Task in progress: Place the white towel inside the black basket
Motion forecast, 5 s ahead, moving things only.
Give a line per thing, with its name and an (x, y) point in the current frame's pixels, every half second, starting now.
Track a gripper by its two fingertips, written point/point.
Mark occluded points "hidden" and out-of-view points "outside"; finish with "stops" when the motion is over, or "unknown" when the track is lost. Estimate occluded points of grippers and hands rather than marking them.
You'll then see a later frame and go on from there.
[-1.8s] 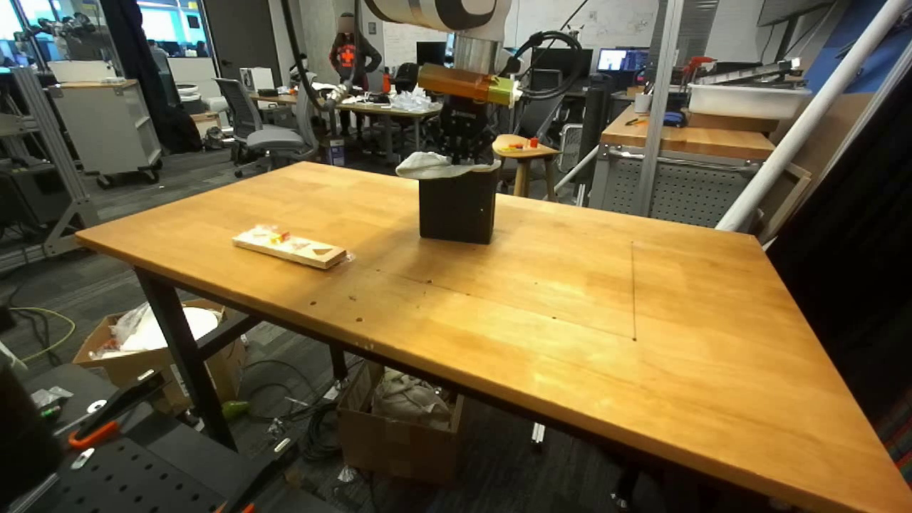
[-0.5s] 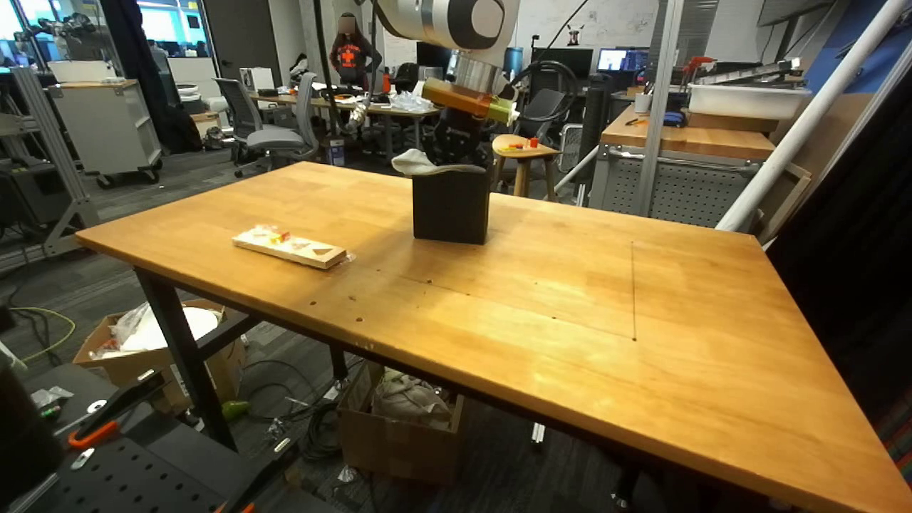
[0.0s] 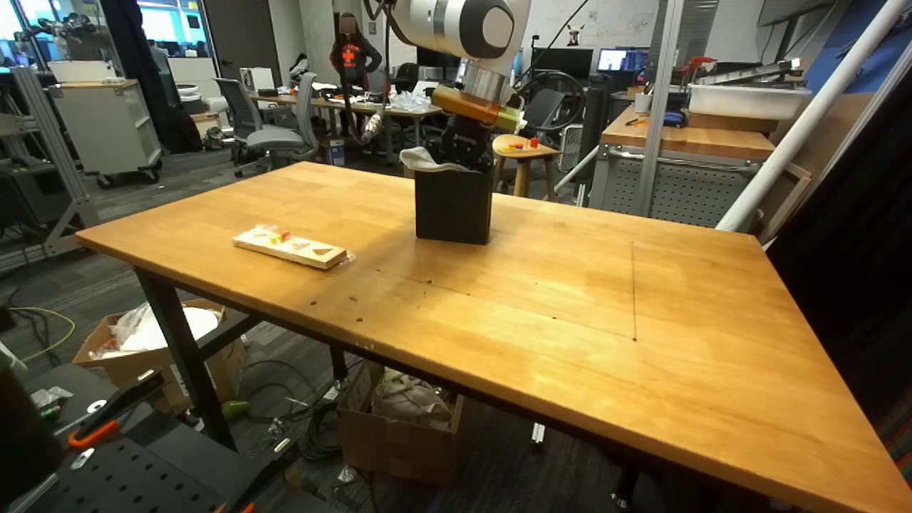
gripper: (449, 201)/(448, 200) (453, 197)/(452, 196) (461, 156)/(460, 155) (450, 120)/(449, 119) (422, 132)/(422, 132) (407, 163)/(406, 163) (399, 172)/(398, 172) (405, 171)/(404, 171) (416, 164)/(415, 165) (427, 151)/(426, 152) (437, 152)/(436, 152)

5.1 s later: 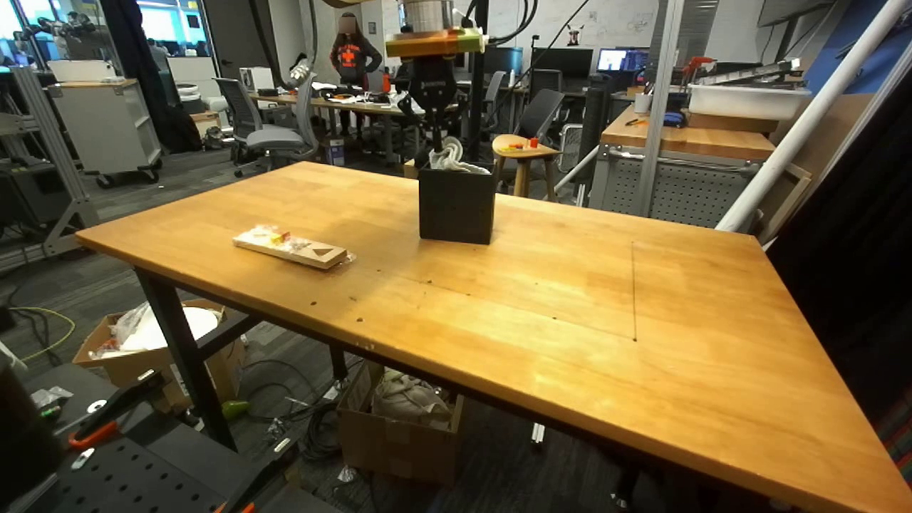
white towel: (457, 171) (458, 174) (459, 177) (459, 178) (458, 190) hidden hidden hidden hidden (450, 200) (450, 200)
gripper: (440, 152)/(439, 152) (456, 161)/(455, 161) (468, 166)/(467, 166) (466, 169)/(466, 169) (459, 191)/(458, 191) (461, 203)/(460, 203) (459, 204)/(459, 203) (458, 205)/(457, 204) (455, 206)/(454, 205) (459, 181)/(458, 181) (486, 144)/(480, 143)

